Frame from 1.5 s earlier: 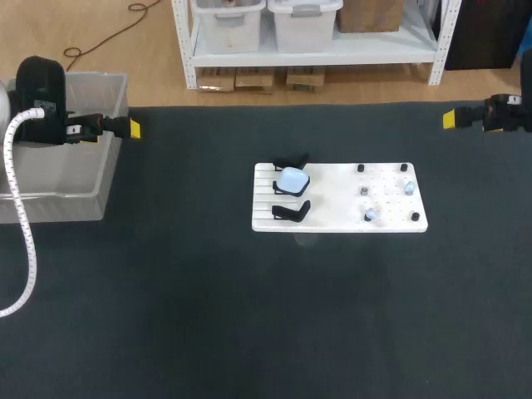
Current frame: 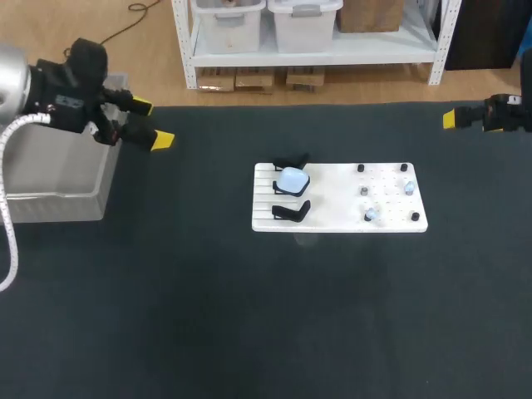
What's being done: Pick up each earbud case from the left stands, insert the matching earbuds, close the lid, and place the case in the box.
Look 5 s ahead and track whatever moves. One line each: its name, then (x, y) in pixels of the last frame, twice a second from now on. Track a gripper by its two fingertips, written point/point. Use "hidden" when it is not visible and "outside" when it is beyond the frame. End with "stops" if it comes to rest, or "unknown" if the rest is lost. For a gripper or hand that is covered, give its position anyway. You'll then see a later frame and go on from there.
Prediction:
robot's left gripper: (149, 110)/(168, 139) (191, 108)/(199, 141) (217, 119)/(217, 152) (231, 135)/(229, 168) (246, 148)/(244, 180) (258, 159)/(255, 183) (269, 166)/(267, 187) (274, 170)/(273, 186) (284, 171)/(283, 186) (289, 172)/(288, 186) (290, 174)/(289, 187)

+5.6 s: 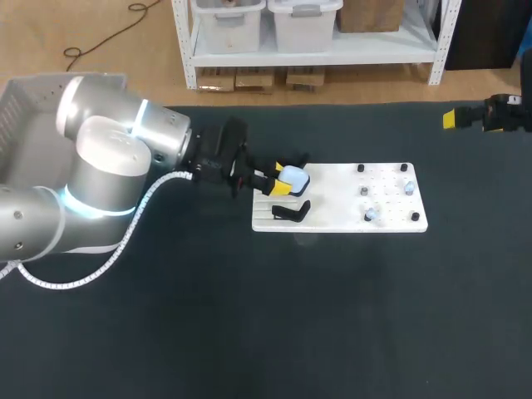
light blue earbud case: (293, 179) (291, 166) (290, 153) (289, 150) (288, 147) (288, 148) (292, 153) stops
robot's left gripper: (290, 179)/(289, 188) (290, 174)/(289, 183) (289, 150)/(288, 159) (286, 148)/(285, 158) (286, 149)/(286, 159) (288, 148)/(287, 159) (293, 153)/(292, 164) stops
robot's right gripper: (446, 124)/(483, 126) (446, 124)/(483, 126) (446, 124)/(483, 126) (446, 124)/(483, 126) (446, 124)/(483, 126) (422, 132)/(457, 127) (385, 148)/(419, 133) (350, 166)/(387, 147) (321, 174)/(360, 156) (301, 172)/(340, 155) (296, 165)/(335, 151)

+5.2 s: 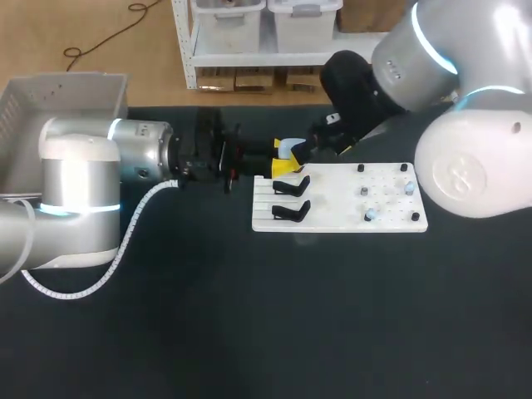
robot's right gripper: (296, 165)/(335, 151) (297, 162)/(336, 149) (299, 158)/(339, 143) (300, 134)/(341, 119) (358, 136)/(402, 117) (395, 170)/(442, 150) (399, 188)/(434, 173) (401, 191)/(423, 181) (400, 184)/(425, 178) (403, 185)/(427, 180) (401, 191)/(424, 187)

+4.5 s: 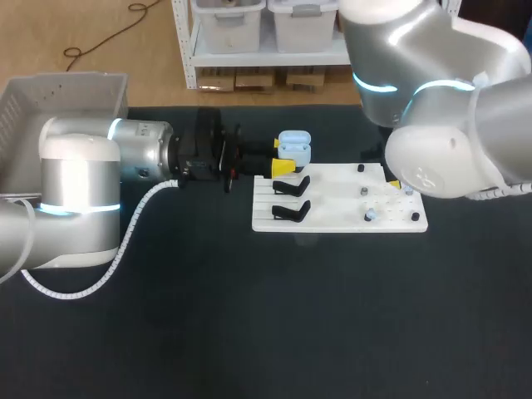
light blue earbud: (410, 188) hidden hidden hidden hidden hidden hidden hidden (385, 168) (363, 161) (347, 150)
robot's right gripper: (403, 185)/(427, 180) (401, 191)/(424, 187) (402, 190)/(421, 187) (403, 191)/(420, 188) (404, 191)/(419, 188) (408, 192)/(418, 189) (409, 190)/(418, 189) (405, 176)/(415, 175) (380, 172)/(390, 171) (359, 167)/(370, 165) (345, 155)/(356, 155)

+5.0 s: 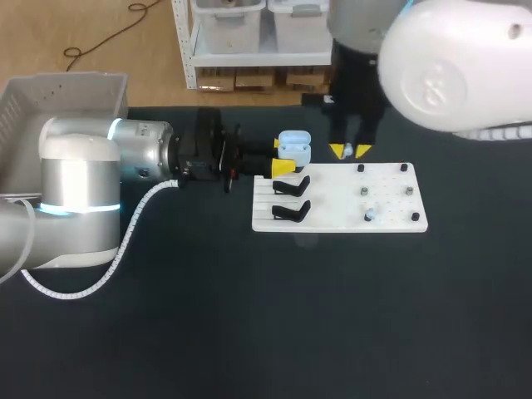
light blue earbud case: (294, 149) (296, 152) (298, 156) (302, 160) (305, 161) (306, 162) stops
light blue earbud: (347, 150) (336, 147) (327, 145) (327, 146) (324, 153) (320, 154) (316, 156) (315, 157) stops
robot's left gripper: (295, 153)/(294, 163) (295, 153)/(294, 163) (299, 161)/(298, 171) (303, 164)/(302, 175) (304, 164)/(303, 175) (306, 167)/(305, 178) stops
robot's right gripper: (345, 155)/(356, 155) (329, 151)/(340, 154) (325, 147)/(335, 148) (325, 148)/(335, 150) (321, 153)/(330, 156) (314, 153)/(323, 156) (315, 157)/(323, 160) (313, 157)/(321, 161) stops

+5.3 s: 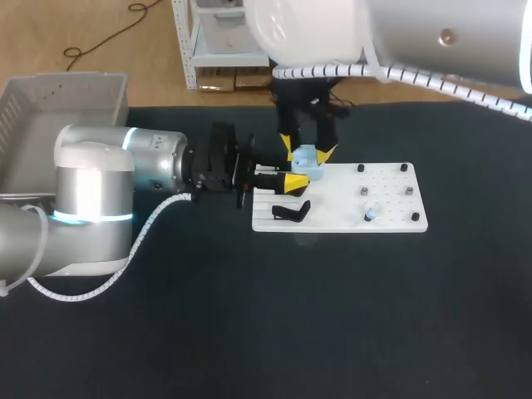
light blue earbud case: (308, 163) (308, 163) (308, 163) (306, 163) (297, 166) (288, 171) stops
light blue earbud: (315, 162) (315, 162) (316, 162) (314, 162) (305, 165) (295, 171) stops
robot's left gripper: (308, 166)/(307, 177) (308, 166)/(307, 177) (308, 166)/(307, 177) (308, 166)/(307, 177) (296, 170)/(295, 181) (287, 176)/(286, 187) stops
robot's right gripper: (300, 154)/(321, 164) (301, 143)/(334, 152) (339, 165)/(368, 172) (365, 180)/(390, 189) (369, 184)/(393, 195) (366, 200)/(388, 209) (364, 209)/(384, 216) (366, 210)/(384, 217) (367, 213)/(383, 220) (368, 214)/(380, 219) (369, 214)/(378, 218)

